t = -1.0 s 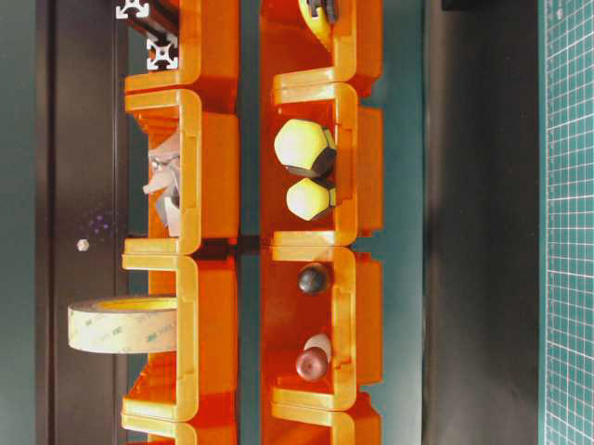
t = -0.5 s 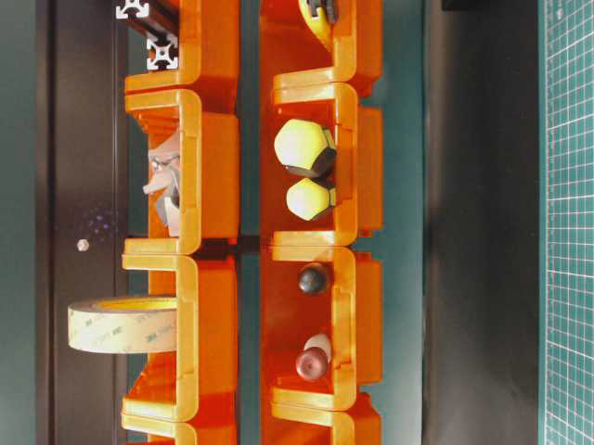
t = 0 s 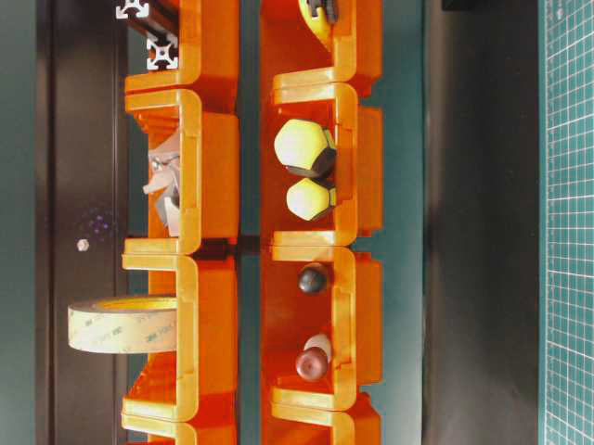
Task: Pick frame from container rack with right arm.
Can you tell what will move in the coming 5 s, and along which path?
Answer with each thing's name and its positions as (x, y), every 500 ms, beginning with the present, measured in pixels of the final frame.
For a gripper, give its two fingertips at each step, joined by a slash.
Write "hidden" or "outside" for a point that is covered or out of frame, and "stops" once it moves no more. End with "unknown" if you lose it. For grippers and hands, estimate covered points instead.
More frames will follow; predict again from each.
black aluminium extrusion frame: (152, 19) (152, 19) (152, 19) (152, 19) (152, 19) (149, 17) (133, 7) (61, 64) (62, 108) (374, 153) (529, 230)
black robot gripper: outside outside outside outside outside (159, 38)/(183, 10) (137, 32)/(165, 3) outside outside (418, 125)/(485, 82) (468, 196)/(525, 155)

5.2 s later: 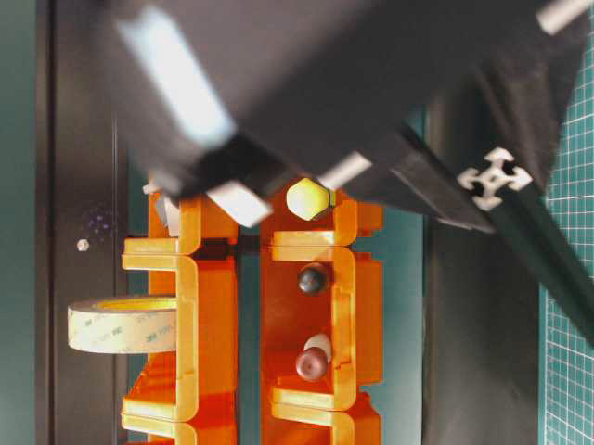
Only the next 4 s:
black aluminium extrusion frame: (551, 260) (588, 219) hidden hidden hidden hidden hidden hidden hidden
black robot gripper: (493, 231)/(545, 192) (570, 228)/(592, 186) outside (486, 181)/(443, 134) outside outside outside outside outside

